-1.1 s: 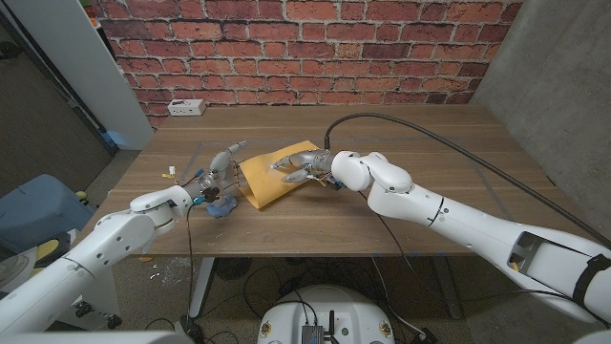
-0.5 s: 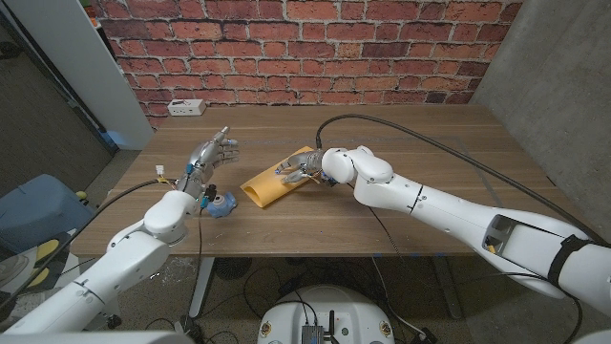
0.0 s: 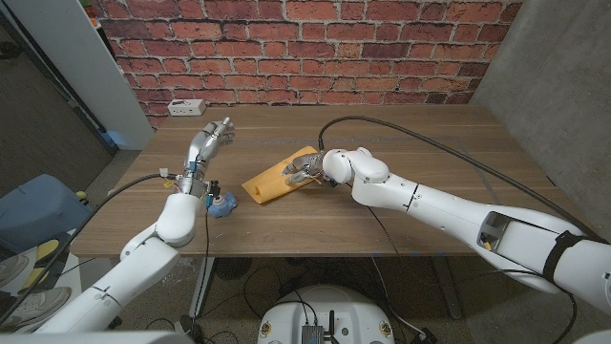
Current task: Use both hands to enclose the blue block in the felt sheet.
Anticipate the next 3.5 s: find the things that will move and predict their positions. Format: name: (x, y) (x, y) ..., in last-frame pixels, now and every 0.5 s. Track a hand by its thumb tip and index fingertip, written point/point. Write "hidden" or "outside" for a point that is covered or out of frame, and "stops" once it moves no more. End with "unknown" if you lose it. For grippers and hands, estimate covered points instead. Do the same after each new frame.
yellow felt sheet: (282, 176) (285, 175) (288, 175) (293, 173) (295, 174) (296, 174) (299, 172) (311, 188)
right robot hand: (289, 181)/(283, 173) (293, 184)/(286, 173) (297, 184)/(288, 173) (293, 184)/(292, 167) (287, 176)/(292, 157) (287, 156)/(292, 142) (295, 135)/(299, 125) (308, 122)/(311, 111)

